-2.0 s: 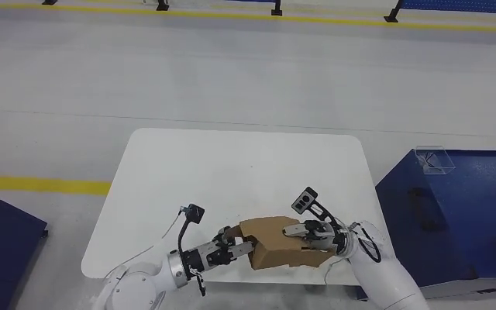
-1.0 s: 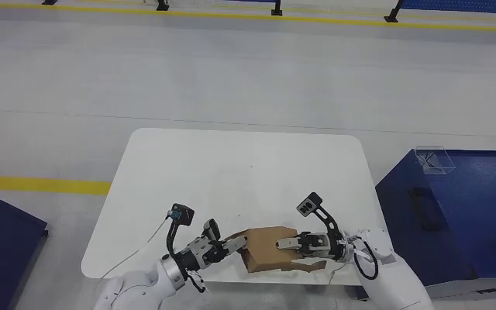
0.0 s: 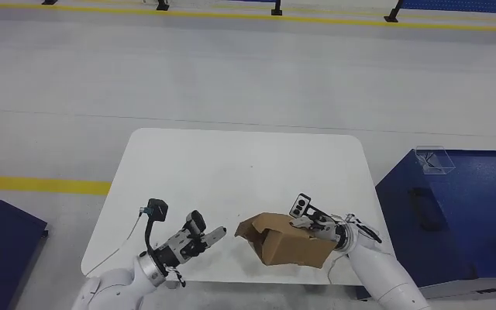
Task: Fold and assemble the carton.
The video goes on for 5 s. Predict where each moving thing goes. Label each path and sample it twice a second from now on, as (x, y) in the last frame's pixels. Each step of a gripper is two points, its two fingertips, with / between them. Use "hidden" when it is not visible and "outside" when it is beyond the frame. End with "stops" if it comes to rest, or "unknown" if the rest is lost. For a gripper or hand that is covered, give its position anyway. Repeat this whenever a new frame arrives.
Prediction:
brown cardboard carton: (288, 240) (284, 246) (285, 243) (285, 243) (285, 246) (284, 250) (284, 252) (285, 246) (293, 224) (297, 194) (293, 209)
robot's left gripper: (204, 215)/(225, 231) (225, 226)/(246, 248) (225, 229)/(245, 252) (235, 228)/(259, 250) (204, 204)/(220, 221) (229, 223)/(251, 247) (239, 231)/(265, 255) (238, 224)/(263, 247) (212, 212)/(225, 226) stops
robot's right gripper: (290, 223)/(290, 224) (284, 228)/(284, 229) (286, 226)/(286, 227) (285, 229)/(285, 229) (289, 223)/(289, 223) (286, 227)/(286, 227) (278, 236)/(278, 236) (282, 226)/(282, 226) (290, 213)/(290, 214) (294, 175)/(294, 176) (297, 206)/(297, 206)

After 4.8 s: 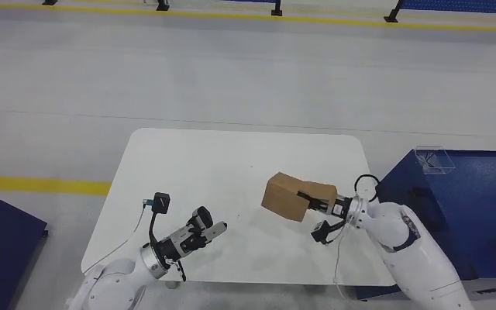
brown cardboard carton: (293, 197) (283, 221) (255, 216) (255, 216) (255, 216) (255, 216) (255, 216) (254, 217) (255, 218) (258, 220) (263, 222)
robot's left gripper: (212, 212)/(225, 226) (212, 212)/(225, 226) (212, 212)/(225, 226) (212, 212)/(225, 226) (211, 211)/(227, 225) (209, 215)/(252, 233) (217, 207)/(259, 225) (217, 208)/(257, 224) (225, 198)/(258, 209) (242, 202)/(253, 222) (255, 210)/(270, 239)
robot's right gripper: (292, 189)/(292, 190) (293, 221)/(290, 222) (316, 176)/(297, 207) (318, 156)/(299, 195) (319, 156)/(299, 194) (291, 173)/(314, 185) (265, 205)/(293, 202) (261, 212)/(290, 208) (269, 198)/(296, 199) (283, 211)/(310, 208) (279, 226)/(307, 218)

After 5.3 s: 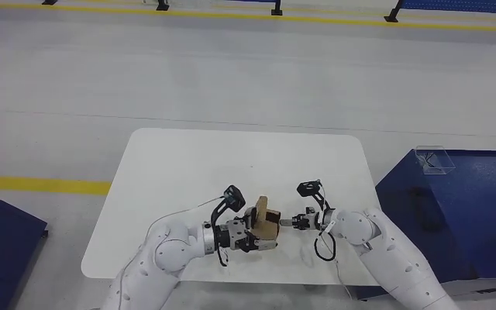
robot's left gripper: (260, 214)/(277, 247) (271, 218)/(293, 257) (269, 217)/(293, 251) (268, 218)/(292, 254) (268, 220)/(292, 255) (267, 221)/(291, 254) (266, 220)/(291, 254) (245, 201)/(275, 230) (243, 198)/(268, 238) (246, 203)/(262, 247) (245, 202)/(261, 239)
robot's right gripper: (279, 223)/(307, 215) (276, 224)/(304, 214) (283, 207)/(305, 205) (274, 212)/(299, 208) (270, 214)/(296, 210) (269, 214)/(295, 210) (266, 213)/(293, 209) (272, 205)/(296, 204) (278, 205)/(306, 206) (268, 213)/(296, 207) (269, 208)/(297, 203)

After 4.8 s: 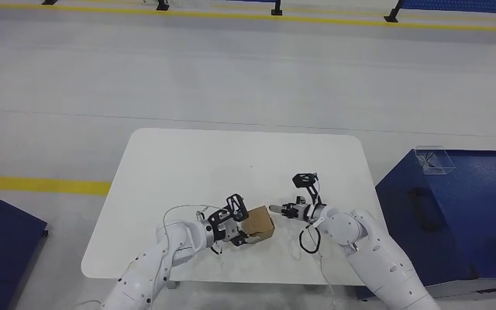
brown cardboard carton: (258, 224) (261, 226) (265, 226) (269, 227) (273, 228) (273, 228) (273, 228) (274, 228) stops
robot's left gripper: (243, 201)/(261, 242) (254, 213)/(262, 235) (257, 212)/(267, 230) (260, 219)/(271, 228) (249, 195)/(266, 207) (273, 203)/(295, 237) (291, 223)/(291, 223) (291, 221)/(291, 221) (291, 220)/(292, 220) (294, 214)/(294, 214) (268, 196)/(282, 213)
robot's right gripper: (269, 208)/(296, 204) (270, 205)/(299, 201) (303, 173)/(327, 177) (314, 176)/(336, 183) (308, 179)/(331, 184) stops

